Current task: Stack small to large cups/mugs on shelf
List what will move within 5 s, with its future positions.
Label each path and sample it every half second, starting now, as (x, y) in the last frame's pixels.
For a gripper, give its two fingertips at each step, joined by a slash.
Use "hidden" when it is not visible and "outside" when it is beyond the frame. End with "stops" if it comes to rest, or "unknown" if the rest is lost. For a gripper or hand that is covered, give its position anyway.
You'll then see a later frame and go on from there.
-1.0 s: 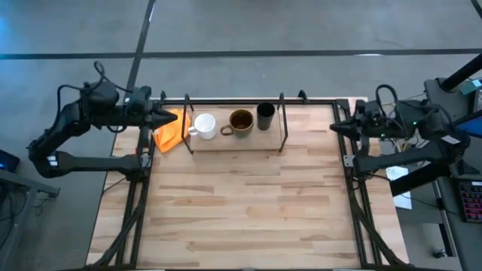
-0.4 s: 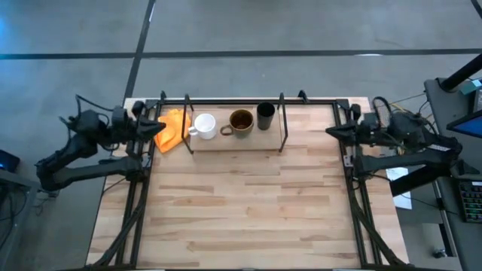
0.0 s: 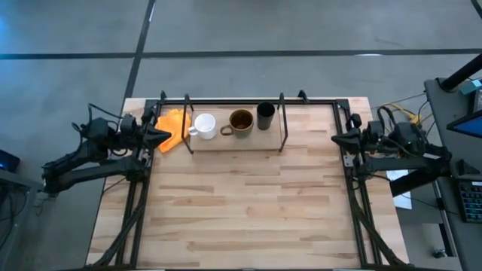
robot's left gripper: (172, 133)/(172, 133) (172, 142)/(172, 142) (176, 145)/(176, 145) (182, 147)/(182, 147) (184, 149)/(184, 149) (187, 153)/(187, 153) (188, 153)/(188, 153) stops
robot's right gripper: (331, 138)/(331, 138) (327, 143)/(327, 143) (318, 149)/(318, 149) (308, 153)/(308, 153) stops

